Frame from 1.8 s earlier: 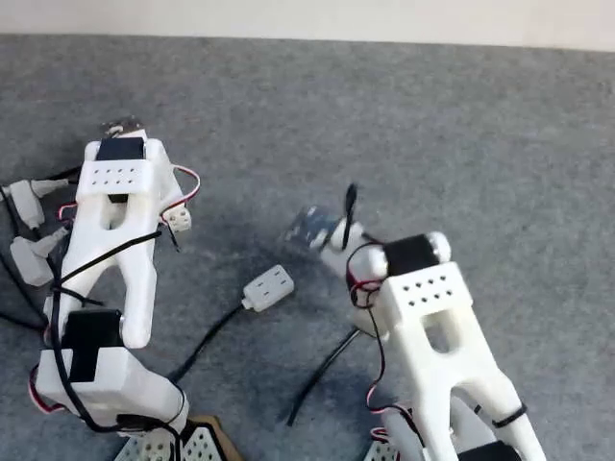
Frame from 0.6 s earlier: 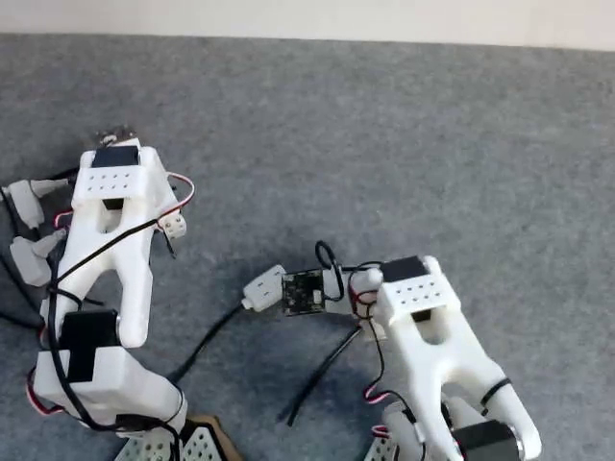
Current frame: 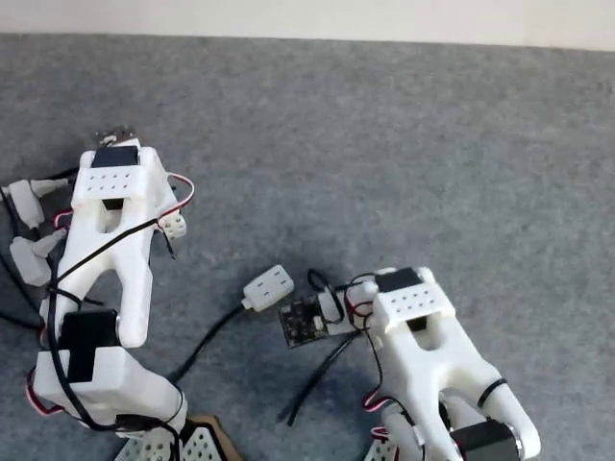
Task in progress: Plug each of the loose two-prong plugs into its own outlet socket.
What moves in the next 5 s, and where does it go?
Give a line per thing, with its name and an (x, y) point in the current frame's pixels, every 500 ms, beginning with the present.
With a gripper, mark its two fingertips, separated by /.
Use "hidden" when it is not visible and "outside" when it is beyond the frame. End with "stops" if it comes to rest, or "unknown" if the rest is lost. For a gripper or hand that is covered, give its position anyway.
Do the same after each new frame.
white plug with black cord: (371, 323) hidden hidden hidden (369, 181) (365, 186) (365, 187) hidden hidden (298, 215) (292, 233)
left gripper: (119, 219)/(175, 256) (119, 219)/(175, 256) (119, 219)/(175, 256) (119, 219)/(175, 256) (119, 219)/(175, 256) (119, 219)/(175, 256) (118, 211)/(174, 245) (126, 211)/(189, 230) (152, 237)/(230, 237) (184, 263)/(270, 260) (210, 274)/(289, 280)
right gripper: (379, 332)/(367, 307) (379, 334)/(370, 317) (382, 269)/(390, 254) (370, 214)/(384, 205) (360, 185)/(378, 178) (357, 190)/(375, 183) (352, 178)/(370, 170) (334, 166)/(353, 160) (310, 184)/(331, 182) (287, 214)/(310, 213) (281, 233)/(303, 231)

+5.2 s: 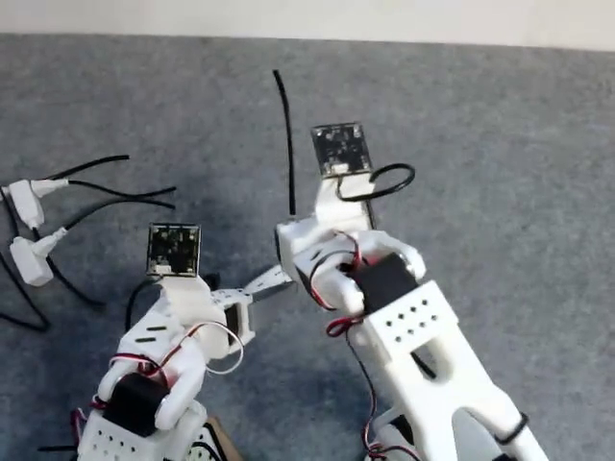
white plug with black cord: (293, 232) (290, 233) (284, 253) (289, 251) hidden hidden hidden hidden hidden hidden hidden
left gripper: (216, 275)/(292, 282) (207, 273)/(287, 279) (204, 267)/(283, 276) (211, 262)/(285, 270) (215, 261)/(289, 271) (217, 262)/(293, 276) (214, 263)/(291, 274) (177, 255)/(258, 252) (91, 232)/(180, 213) (20, 214)/(91, 190) (0, 216)/(29, 178)
right gripper: (282, 232)/(305, 230) (279, 233)/(302, 231) (274, 254)/(296, 250) (278, 251)/(301, 250) (287, 254)/(310, 254) (296, 258)/(318, 256) (302, 256)/(323, 252) (301, 253)/(322, 245) (285, 254)/(304, 244) (273, 259)/(291, 248) (272, 263)/(290, 252)

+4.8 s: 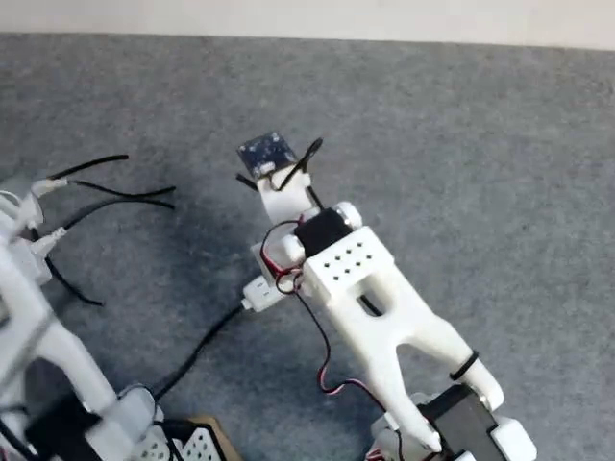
white plug with black cord: hidden hidden hidden hidden hidden (283, 276) (287, 275) (302, 281) (253, 247) (204, 213) (164, 186)
white outlet socket with black cord: (268, 289) (268, 289) (268, 289) (270, 290) (272, 290) (274, 290) (276, 291) (280, 294) (230, 259) (180, 225) (140, 198)
left gripper: (0, 216)/(29, 178) outside outside outside (12, 192)/(83, 175) (96, 200)/(191, 206) (213, 269)/(259, 302) (267, 286)/(287, 316) (217, 254)/(239, 274) (167, 222)/(191, 233) (122, 190)/(150, 193)
right gripper: (272, 261)/(290, 251) (272, 265)/(290, 254) (272, 269)/(290, 258) (273, 273)/(292, 263) (275, 278)/(293, 267) (300, 255)/(336, 237) (357, 284)/(392, 279) stops

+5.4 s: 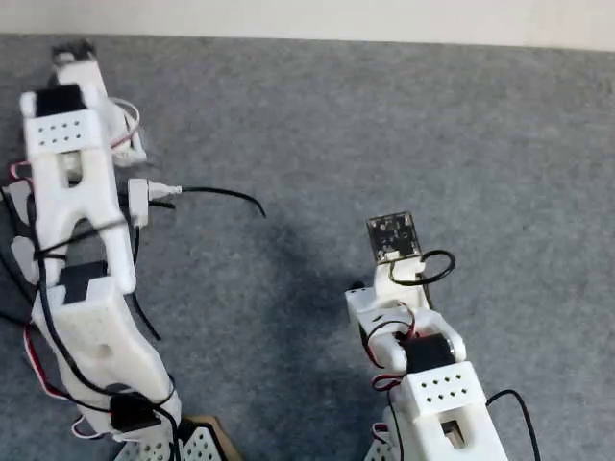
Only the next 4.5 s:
left gripper: (101, 165)/(143, 165) (82, 130)/(151, 133) (65, 240)/(181, 236) (110, 267)/(182, 262) (154, 293)/(183, 288) stops
right gripper: (357, 284)/(392, 279) (377, 280)/(408, 279) (381, 282)/(408, 279) (426, 305)/(449, 307) (471, 328)/(490, 335) (475, 332)/(493, 340) stops

